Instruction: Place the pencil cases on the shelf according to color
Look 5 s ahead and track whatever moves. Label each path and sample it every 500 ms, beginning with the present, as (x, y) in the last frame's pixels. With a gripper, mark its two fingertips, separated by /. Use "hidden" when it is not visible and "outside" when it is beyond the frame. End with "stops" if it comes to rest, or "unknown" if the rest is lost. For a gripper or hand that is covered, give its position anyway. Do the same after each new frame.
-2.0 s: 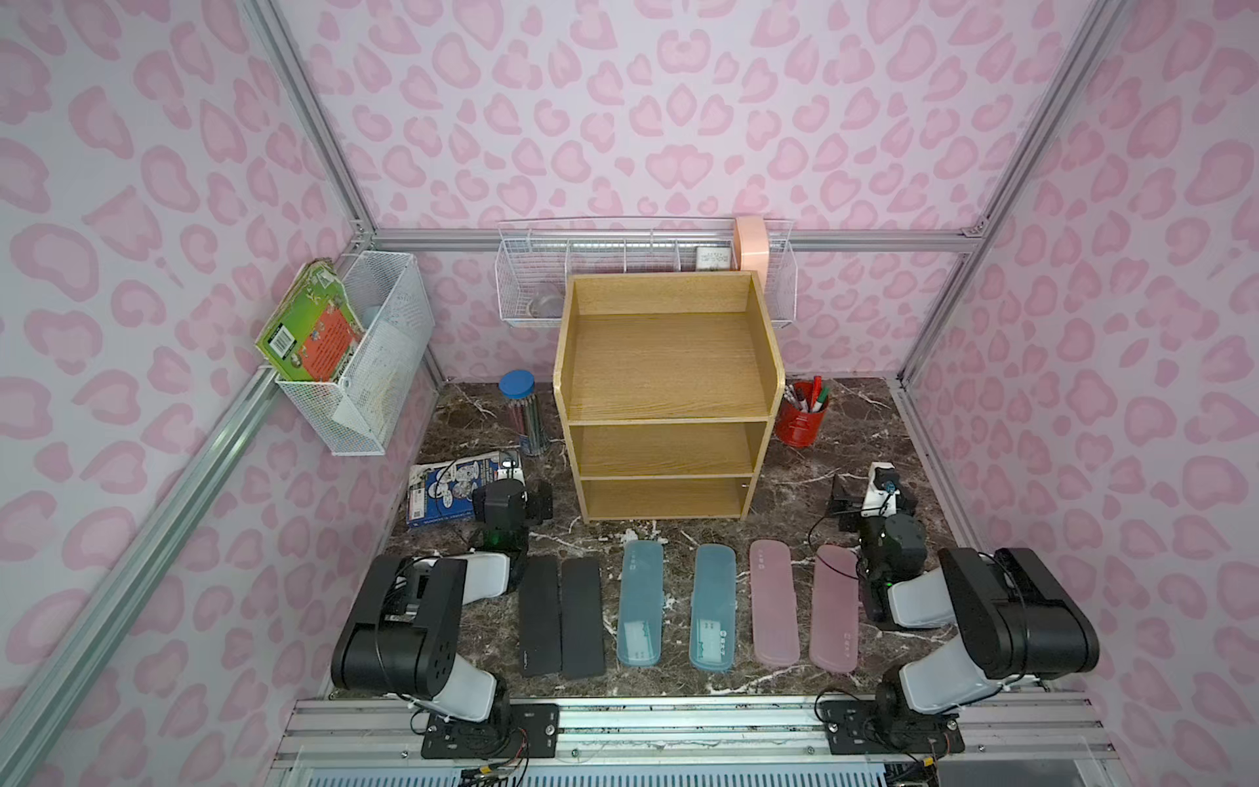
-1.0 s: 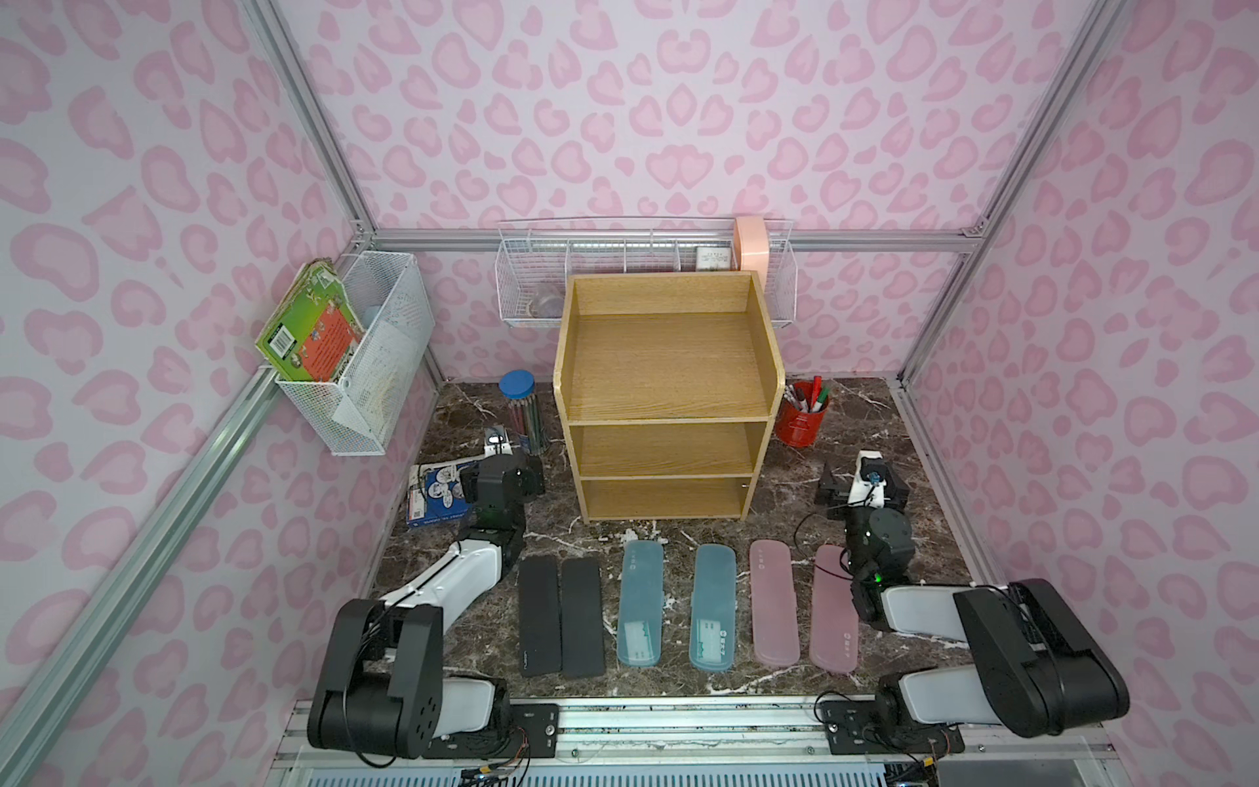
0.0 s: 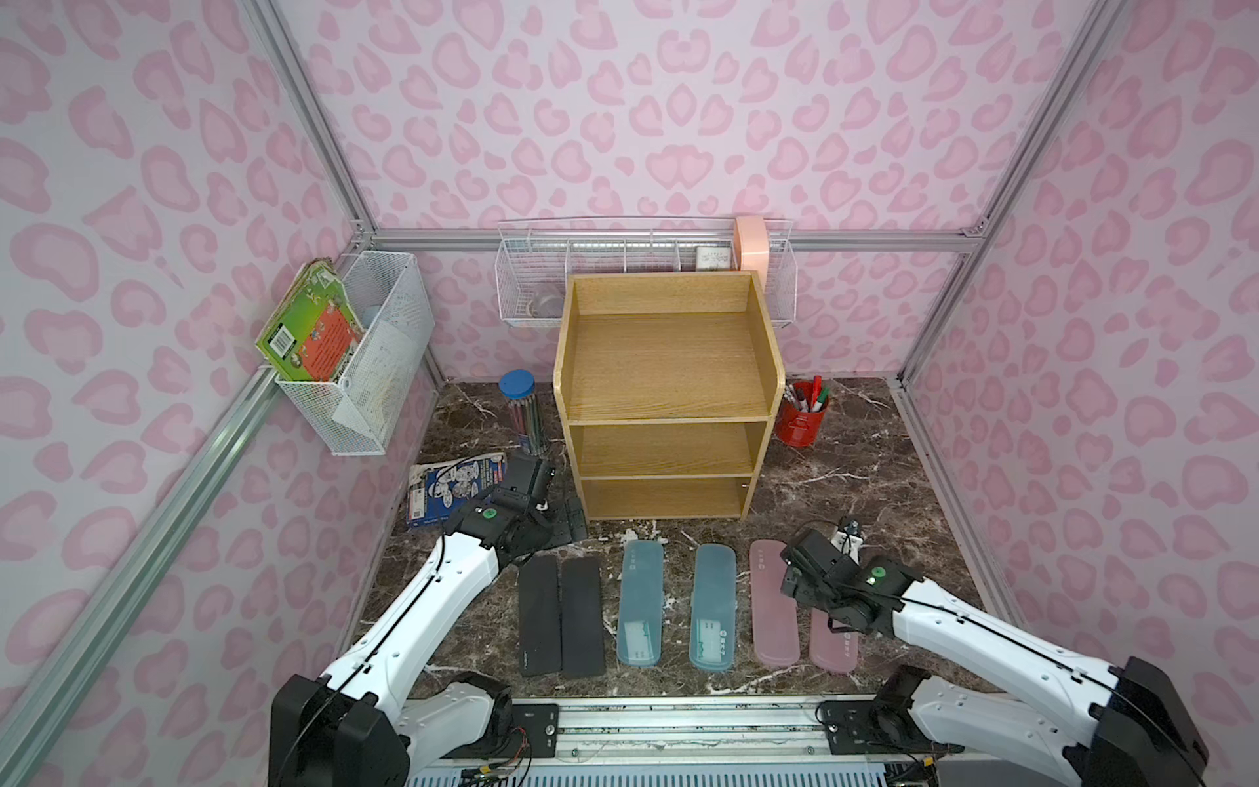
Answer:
pink pencil case: (834, 608) (834, 608) (834, 608) (824, 606) (824, 606) (822, 606) (811, 597) (759, 574) (711, 520) (752, 412) (742, 350)
left gripper: (559, 496)/(582, 529) (581, 505)/(594, 538) (597, 512)/(603, 542) (604, 514)/(608, 543) (608, 514)/(614, 541) (608, 512)/(614, 541) (603, 506)/(609, 537) (589, 502)/(595, 537) (580, 475)/(583, 511) (585, 422)/(584, 459) (590, 425)/(589, 461)
right gripper: (785, 555)/(801, 549) (794, 590)/(821, 567) (794, 609)/(836, 588) (785, 618)/(846, 614) (785, 622)/(846, 620) (791, 628)/(844, 626) (788, 623)/(819, 618) (747, 610)/(767, 613) (705, 569)/(719, 581) (741, 470)/(751, 485) (729, 395)/(739, 413)

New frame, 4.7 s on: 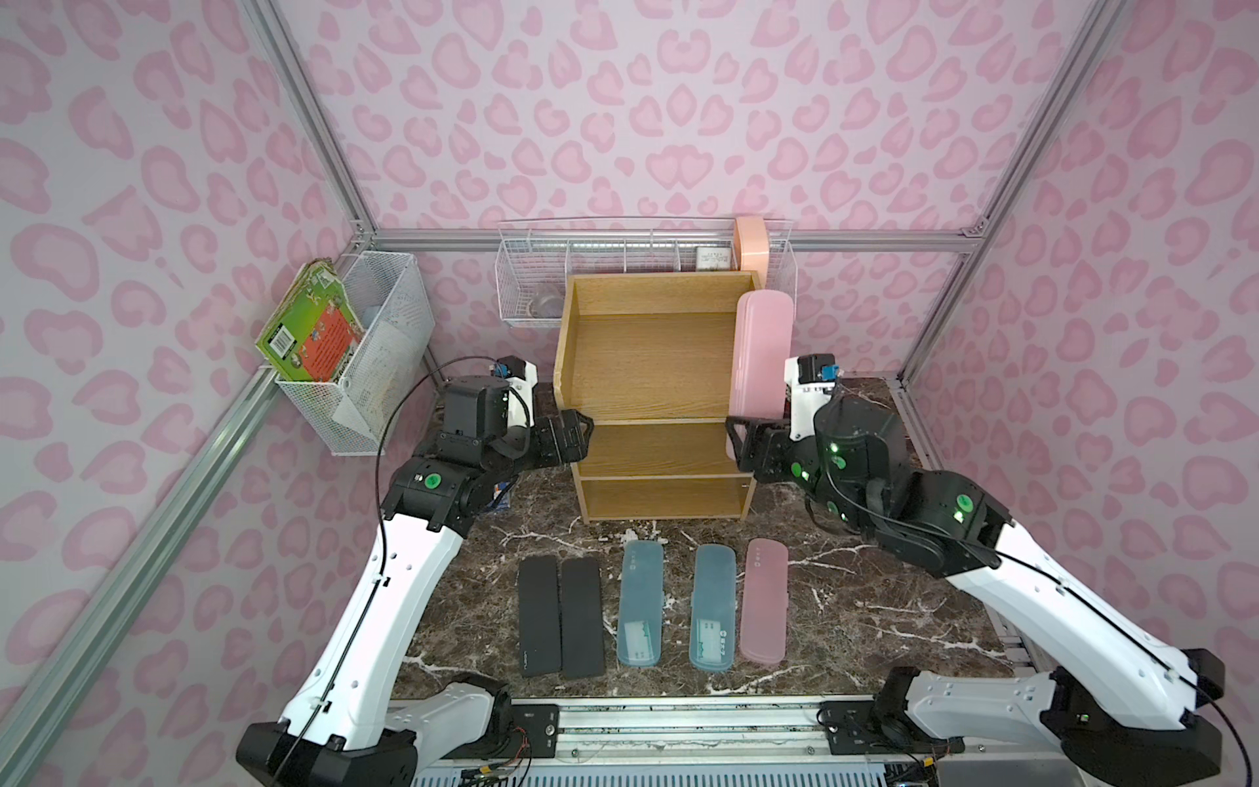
pink pencil case: (759, 370) (730, 336) (711, 346) (709, 363) stops
left gripper: (588, 415)/(586, 453) (591, 431)/(590, 466) (596, 440)/(595, 473) (599, 441)/(596, 475) (599, 442)/(596, 476) (599, 444)/(595, 478) (599, 447)/(595, 480) (600, 446)/(597, 479) (602, 445)/(599, 478) (606, 445)/(603, 478) (603, 458)/(599, 493)
right gripper: (746, 421)/(755, 439) (719, 378)/(727, 396) (701, 363)/(713, 384) (689, 364)/(704, 387) (675, 360)/(692, 384) (672, 410)/(688, 436) (724, 561)/(731, 586) (747, 605)/(760, 625) (749, 609)/(771, 622) (751, 616)/(777, 622) (765, 624)/(792, 626)

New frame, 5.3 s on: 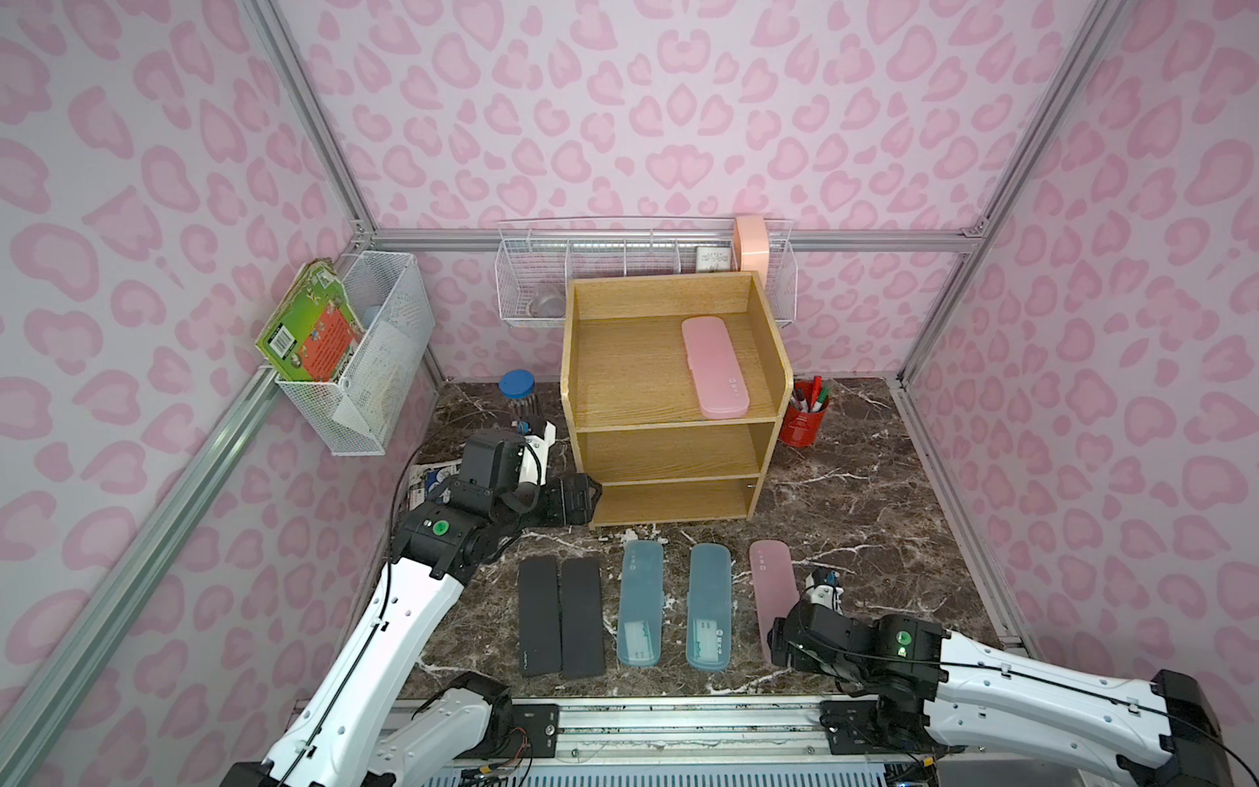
pink pencil case: (777, 602) (773, 602) (771, 600) (755, 589) (689, 557) (703, 413) (682, 343) (654, 349) (639, 370) stops
left gripper: (596, 480)/(592, 517) (586, 512)/(582, 549) (584, 516)/(580, 553) (584, 506)/(580, 543) (584, 486)/(580, 524) (584, 458)/(582, 497) (581, 461)/(579, 502) (592, 465)/(589, 502) (592, 466)/(590, 502) (591, 475)/(590, 510) (588, 488)/(590, 524)
right gripper: (773, 634)/(797, 634) (757, 626)/(785, 630) (751, 624)/(780, 632) (748, 634)/(765, 643) (696, 624)/(708, 633) (698, 484)/(710, 499) (673, 401)/(683, 418) (643, 393)/(659, 408) (624, 390)/(649, 403) (664, 476)/(686, 495) (715, 586)/(727, 610)

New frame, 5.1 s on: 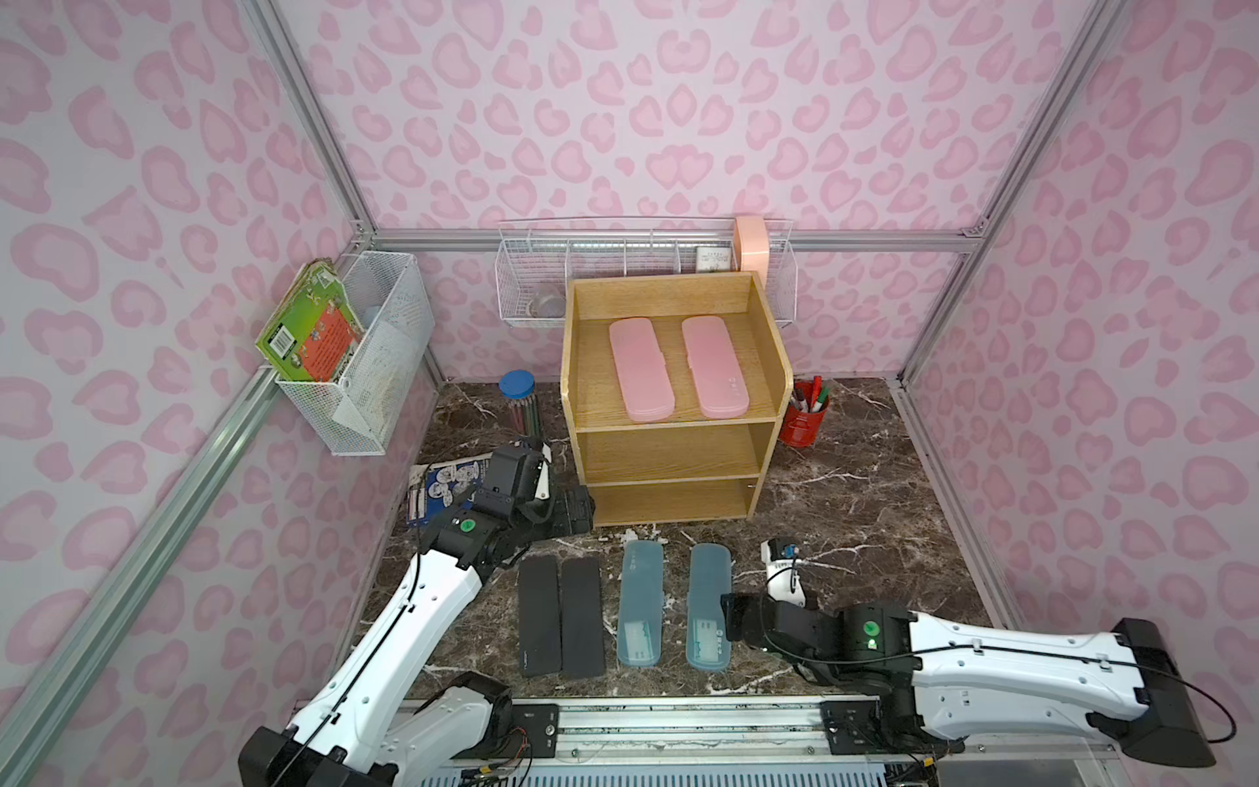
translucent blue pencil case: (710, 608) (710, 608) (716, 606) (720, 606) (718, 606) (717, 606) (714, 601) (704, 575) (720, 476) (706, 463) (700, 458)
left gripper: (588, 490)/(590, 525) (588, 508)/(592, 545) (586, 512)/(590, 547) (586, 508)/(588, 543) (584, 513)/(585, 552) (583, 513)/(584, 552) (581, 506)/(583, 545) (572, 488)/(574, 525) (576, 476)/(578, 514) stops
right gripper: (722, 600)/(732, 626) (679, 622)/(714, 628) (696, 624)/(726, 628) (706, 631)/(737, 633) (703, 633)/(732, 635) (701, 639)/(730, 644) (702, 645)/(726, 651) (698, 634)/(716, 641) (710, 525)/(722, 537) (692, 496)/(711, 505) (683, 482)/(708, 492)

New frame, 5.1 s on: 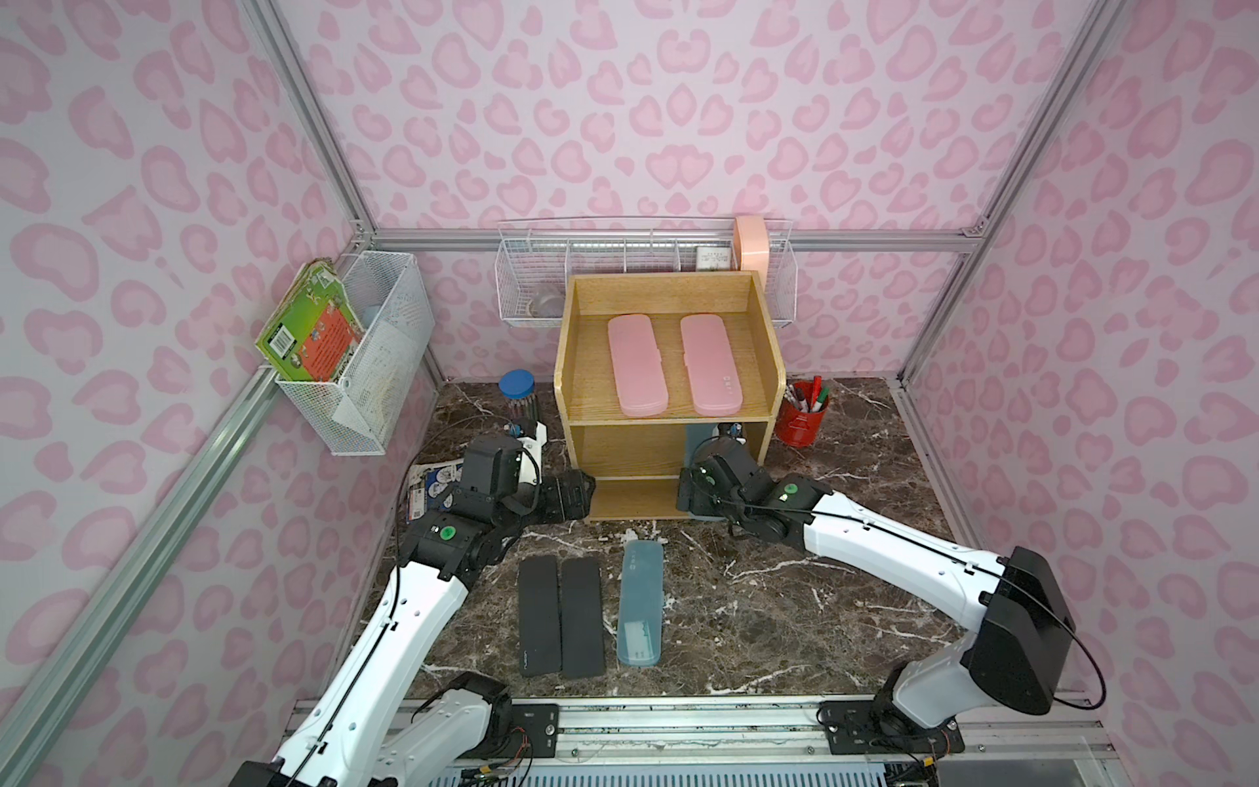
left gripper: (592, 474)/(588, 512) (590, 474)/(586, 512) (586, 474)/(582, 512) (585, 475)/(582, 512) (585, 476)/(583, 514) (587, 477)/(585, 514) (590, 478)/(586, 514) (590, 498)/(590, 536) (586, 507)/(588, 544) stops
right gripper: (683, 482)/(708, 492) (677, 484)/(696, 498) (690, 517)/(704, 535) (688, 511)/(701, 525) (696, 508)/(711, 525) (683, 523)/(699, 541) (705, 497)/(720, 517) (664, 569)/(676, 594) (619, 601)/(642, 617) (633, 598)/(657, 615) (671, 563)/(685, 590)

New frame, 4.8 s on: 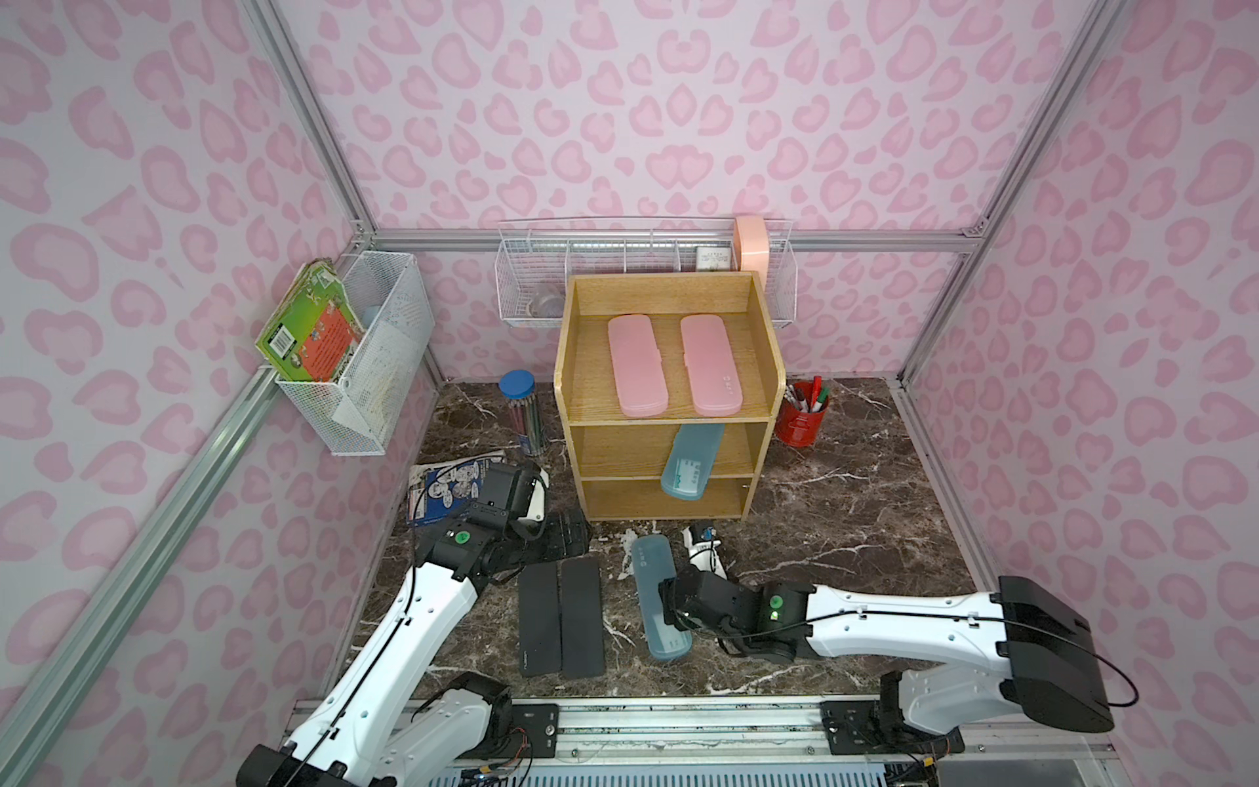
translucent blue pencil case: (661, 596) (661, 596) (661, 596) (661, 596) (661, 596) (661, 596) (659, 596) (659, 596) (657, 600) (641, 567) (620, 470)
left gripper: (584, 512)/(588, 547) (592, 506)/(594, 543) (592, 500)/(594, 535) (582, 505)/(587, 541) (555, 524)/(566, 560) (553, 506)/(561, 545) stops
right gripper: (661, 586)/(675, 612) (690, 517)/(704, 545) (712, 488)/(726, 514) (688, 541)/(706, 568) (628, 620)/(647, 641) (612, 625)/(645, 638) (635, 630)/(671, 636) (639, 636)/(673, 641) (647, 651)/(671, 657) (635, 628)/(655, 636) (610, 512)/(626, 521)

